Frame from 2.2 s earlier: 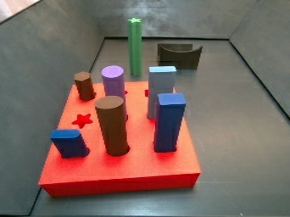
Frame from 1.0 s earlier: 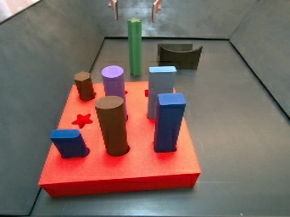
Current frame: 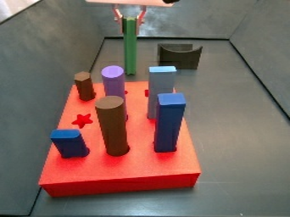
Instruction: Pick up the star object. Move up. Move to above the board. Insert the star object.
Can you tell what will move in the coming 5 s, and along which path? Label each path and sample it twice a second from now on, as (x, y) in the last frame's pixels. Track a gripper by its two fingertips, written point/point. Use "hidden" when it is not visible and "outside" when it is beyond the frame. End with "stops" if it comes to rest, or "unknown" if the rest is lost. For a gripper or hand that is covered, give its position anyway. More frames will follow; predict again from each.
green star peg: (130, 46) (130, 43) (129, 40) (129, 28) (129, 13) (130, 1) (130, 2) (131, 2) hidden hidden hidden
gripper: (138, 34)/(124, 34) (138, 34)/(124, 34) (137, 33)/(123, 32) (137, 12)/(121, 11) outside outside outside outside outside outside outside

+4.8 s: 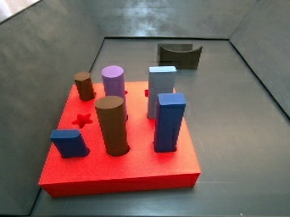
green star peg: hidden hidden (39, 24) (46, 42) (55, 54) (64, 66) (68, 76) (69, 78) (68, 80) (67, 81) (66, 82)
gripper: outside outside outside (44, 8)/(19, 6) (66, 34)/(42, 30) (69, 46)/(47, 41) (73, 62)/(52, 56) (74, 61)/(54, 56) (72, 64)/(54, 58) (71, 65)/(53, 58) (69, 69)/(51, 62)

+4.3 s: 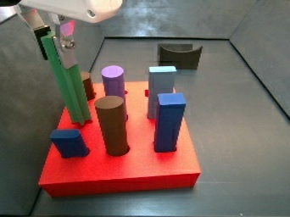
gripper: (72, 65)/(53, 58) (70, 67)/(52, 60) (69, 69)/(51, 62) (71, 69)/(53, 61) (76, 71)/(57, 63) (75, 65)/(57, 59) (71, 66)/(53, 59) (75, 64)/(57, 58) (72, 66)/(54, 59) (71, 67)/(53, 60) (70, 68)/(52, 61)

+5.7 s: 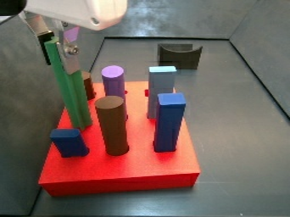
green star peg: (69, 85) (72, 82) (66, 82) (66, 81) (69, 79) (68, 80) (67, 80) (70, 80) (74, 80) (72, 81) (71, 82)
gripper: (75, 70)/(57, 63) (79, 65)/(61, 59) (67, 65)/(50, 59) (74, 64)/(56, 58) (75, 63)/(58, 57) (74, 63)/(57, 57) (73, 64)/(56, 58) (73, 65)/(55, 58) (80, 63)/(62, 57) (78, 64)/(61, 57) (75, 66)/(61, 58)

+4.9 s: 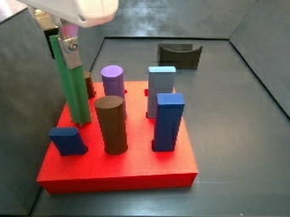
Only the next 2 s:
green star peg: (71, 82) (70, 83) (70, 85) (69, 89) (69, 94)
gripper: (76, 65)/(62, 57) (76, 65)/(63, 57) (73, 68)/(61, 59) (67, 78)/(56, 69) (76, 88)/(65, 79)

